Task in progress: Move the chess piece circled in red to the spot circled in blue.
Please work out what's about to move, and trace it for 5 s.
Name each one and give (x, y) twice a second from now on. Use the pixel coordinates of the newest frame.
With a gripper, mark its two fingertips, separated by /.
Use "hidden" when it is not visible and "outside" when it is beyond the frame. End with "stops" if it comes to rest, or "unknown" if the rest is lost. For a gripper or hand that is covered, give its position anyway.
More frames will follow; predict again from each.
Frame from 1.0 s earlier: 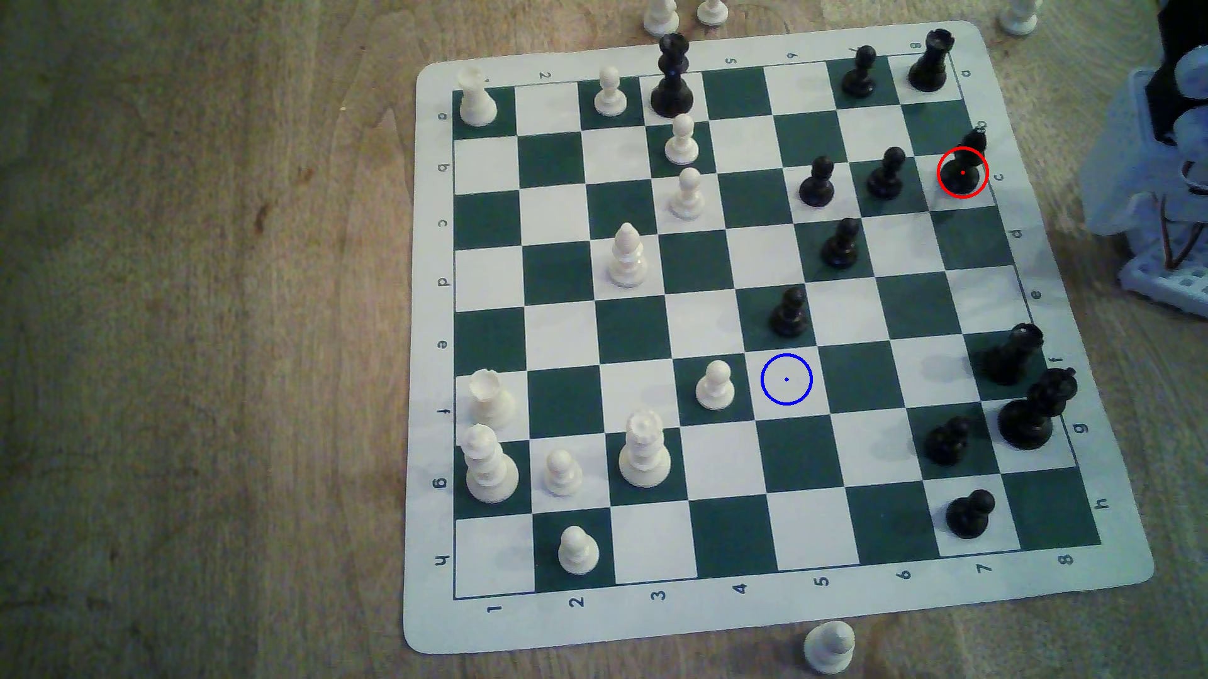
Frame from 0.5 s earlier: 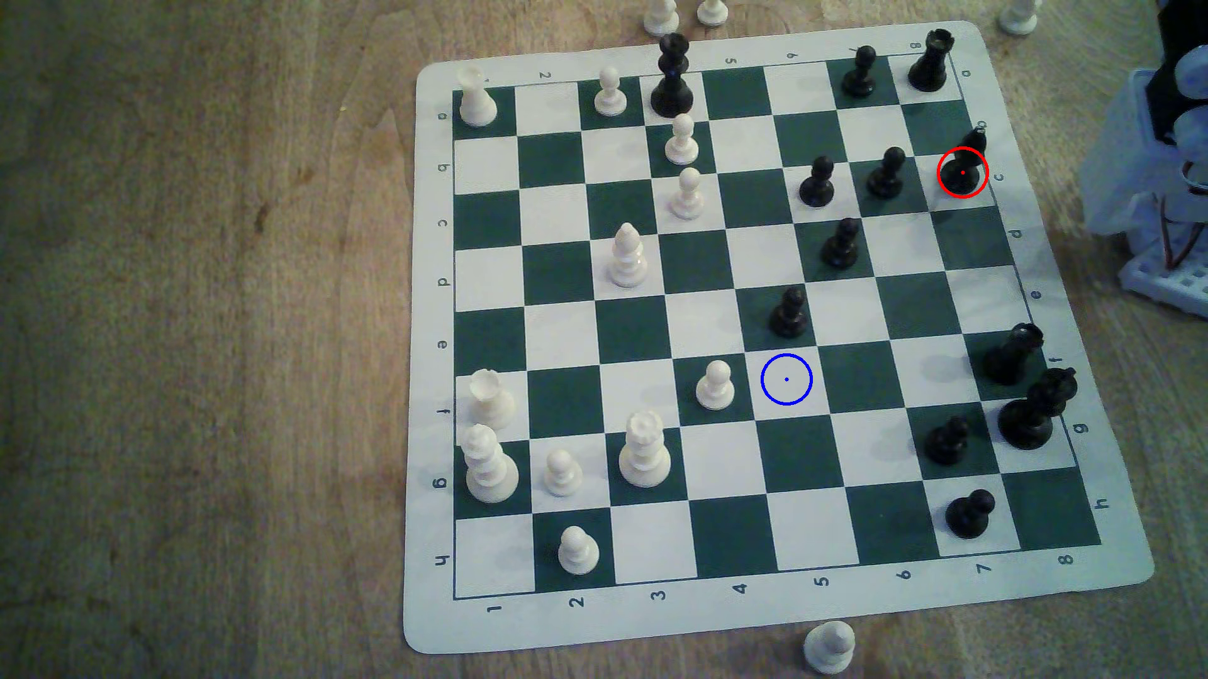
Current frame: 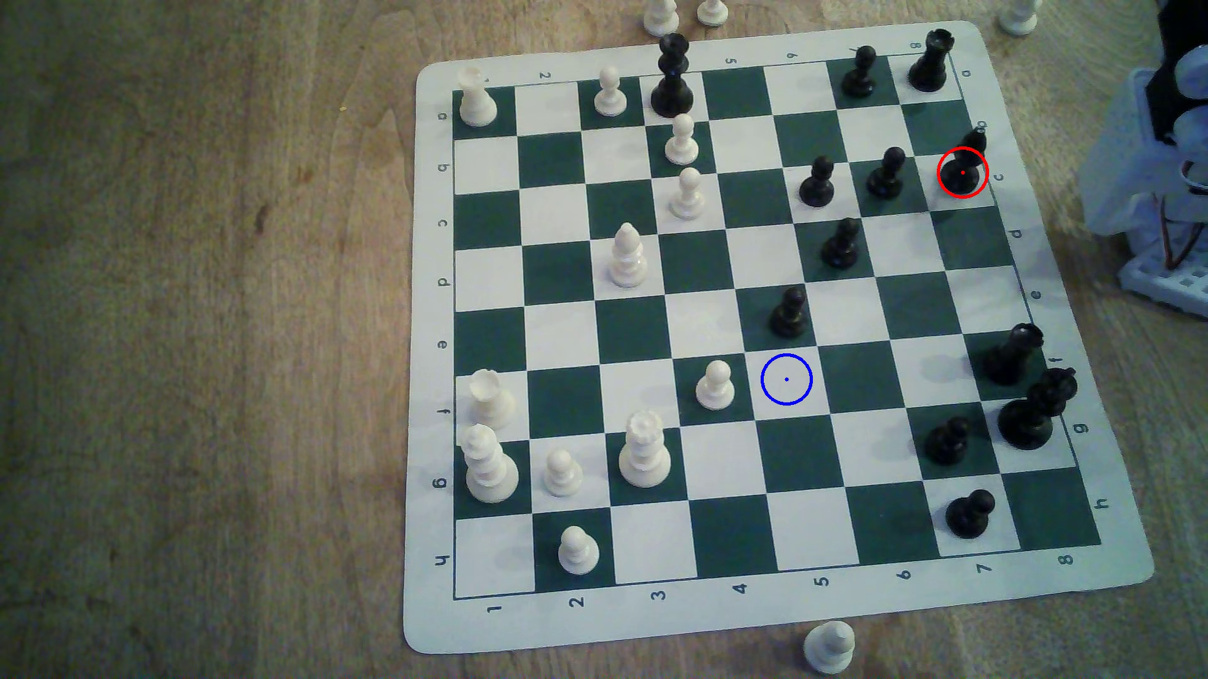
gripper: outside outside outside outside outside outside (1022, 68)/(1021, 58) (1031, 114)/(1027, 74) (1027, 153)/(1025, 112) (985, 156)/(987, 120) (968, 165)/(970, 133)

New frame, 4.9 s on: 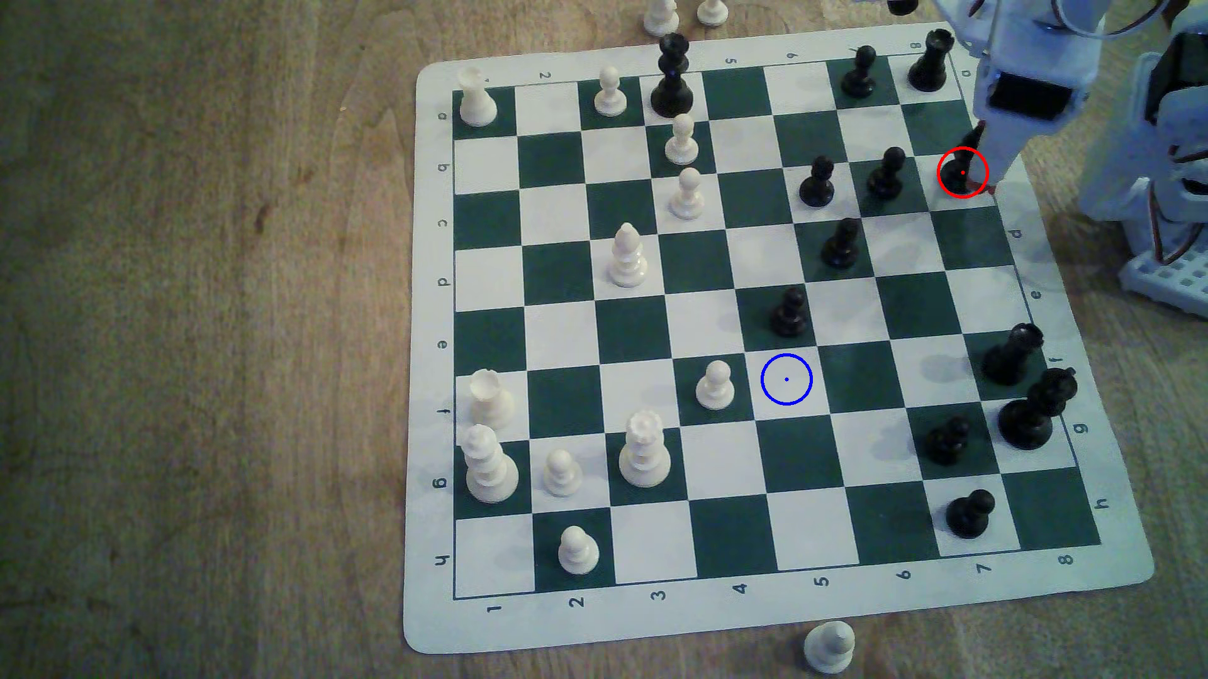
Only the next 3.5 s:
black chess bishop: (963, 162) (963, 160) (948, 127) (933, 94) (889, 158) (826, 286) (809, 330) (803, 354)
gripper: (974, 164)/(976, 131) (961, 161)/(963, 143) (961, 164)/(962, 153) (945, 119)/(948, 108) (904, 164)/(903, 151) (838, 308)/(834, 294) (817, 387)/(812, 372) (820, 396)/(816, 382)

